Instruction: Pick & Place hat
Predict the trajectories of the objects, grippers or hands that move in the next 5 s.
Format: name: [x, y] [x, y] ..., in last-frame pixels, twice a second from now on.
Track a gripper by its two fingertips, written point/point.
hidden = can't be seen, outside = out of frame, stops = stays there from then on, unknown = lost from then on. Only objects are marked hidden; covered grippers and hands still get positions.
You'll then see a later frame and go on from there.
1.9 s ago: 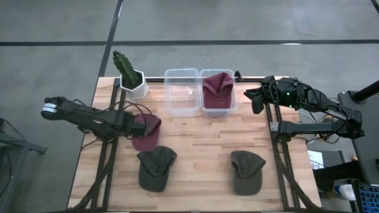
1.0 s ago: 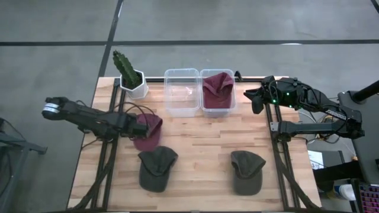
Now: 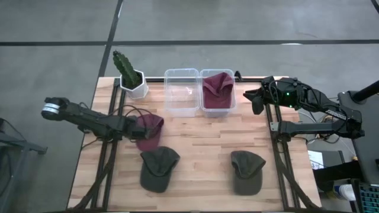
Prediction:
maroon cap: [149, 131] [147, 122] [145, 113] [152, 105] [174, 93] [201, 86] [200, 80] [199, 73] stops
robot's left gripper: [139, 135]/[141, 135] [140, 128]/[140, 128] [136, 113]/[136, 113] [134, 104]/[135, 104] [164, 91]/[164, 91] [184, 85]/[185, 85] [182, 75]/[182, 75] stops
robot's right gripper: [243, 95]/[245, 93] [243, 95]/[245, 93] [243, 95]/[245, 93] [243, 95]/[244, 94] [235, 96]/[235, 94] [225, 95]/[226, 91] [222, 93]/[223, 88] [222, 90]/[223, 85] [222, 88]/[224, 84] [222, 84]/[224, 79] [215, 87]/[217, 82]

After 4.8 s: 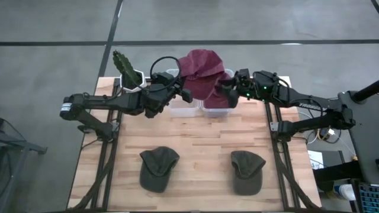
maroon cap: [201, 73] [202, 75] [204, 77] [205, 76] [205, 76] [207, 74] [214, 70] [219, 77] [219, 83] [217, 86] [217, 88]
robot's left gripper: [184, 74]/[184, 74] [186, 75]/[186, 75] [188, 77]/[188, 77] [190, 79]/[191, 79] [190, 80]/[192, 81] [188, 78]/[194, 82] [185, 82]/[192, 88] [170, 77]/[177, 83] [156, 76]/[165, 81] stops
robot's right gripper: [215, 86]/[218, 82] [213, 86]/[217, 81] [210, 82]/[213, 78] [213, 79]/[213, 79] [213, 79]/[213, 79] [213, 78]/[213, 78] [221, 72]/[221, 72] [227, 79]/[227, 79] [230, 84]/[230, 84] [226, 87]/[226, 87] [226, 88]/[226, 88]

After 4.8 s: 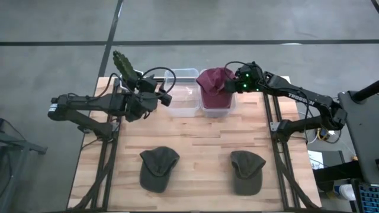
robot's left gripper: [155, 75]/[164, 80] [155, 75]/[164, 80] [155, 75]/[164, 80] [152, 73]/[161, 78] [152, 72]/[161, 77] [151, 72]/[161, 77] [152, 75]/[161, 79] [152, 75]/[161, 79] [161, 83]/[169, 88] [170, 107]/[176, 114] [173, 115]/[179, 122]
robot's right gripper: [226, 87]/[226, 87] [227, 89]/[228, 89] [227, 89]/[229, 89] [228, 86]/[232, 87] [233, 74]/[235, 74] [226, 87]/[226, 87] [228, 78]/[228, 78] [239, 94]/[239, 94] [246, 133]/[246, 133] [260, 158]/[260, 158] [274, 166]/[274, 166]

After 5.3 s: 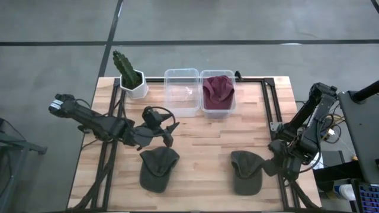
dark green cap: [248, 172] [248, 172] [248, 172] [248, 172] [247, 172] [246, 172] [245, 172] [242, 172] [239, 172] [235, 171] [229, 161]
robot's right gripper: [275, 168]/[275, 168] [271, 169]/[276, 167] [263, 168]/[271, 166] [259, 164]/[269, 162] [256, 168]/[266, 166] [253, 173]/[263, 171] [250, 174]/[260, 172] [248, 173]/[256, 172] [246, 171]/[251, 170] [247, 168]/[247, 168] [239, 159]/[239, 159]

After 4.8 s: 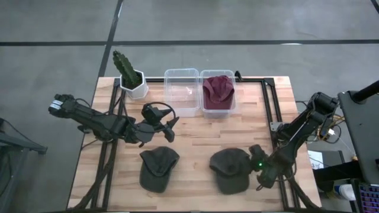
dark green cap: [231, 170] [227, 147] [223, 125] [227, 111] [224, 112] [222, 110] [221, 108] [219, 108] [214, 112] [207, 114] [204, 116]
robot's left gripper: [172, 110]/[179, 116] [173, 110]/[179, 116] [185, 120]/[189, 128] [187, 120]/[191, 128] [191, 118]/[194, 126] [192, 117]/[196, 126] [192, 115]/[196, 123] [196, 117]/[200, 125] [195, 114]/[200, 122] [196, 114]/[200, 121] [198, 118]/[198, 118]
robot's right gripper: [241, 165]/[242, 165] [237, 149]/[237, 149] [235, 126]/[235, 126] [239, 114]/[239, 114] [235, 114]/[235, 114] [234, 111]/[234, 111] [233, 111]/[233, 111] [231, 111]/[231, 111] [228, 113]/[228, 113] [220, 118]/[220, 118] [218, 119]/[218, 119]

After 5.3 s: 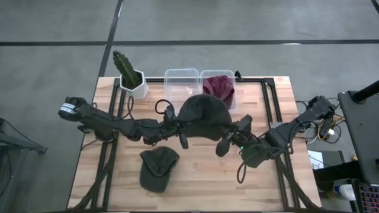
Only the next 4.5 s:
dark green cap: [204, 117] [197, 104] [190, 85] [186, 78] [181, 79] [183, 82] [184, 85] [184, 87] stops
robot's left gripper: [198, 118]/[198, 119] [191, 106]/[191, 106] [184, 86]/[184, 86] [176, 79]/[176, 79] [175, 79]/[175, 79] [177, 83]/[177, 83] [178, 85]/[179, 85] [178, 86]/[179, 86] [175, 86]/[180, 88] [172, 86]/[179, 88]
robot's right gripper: [215, 122]/[218, 120] [219, 129]/[224, 123] [225, 127]/[229, 121] [225, 126]/[229, 120] stops

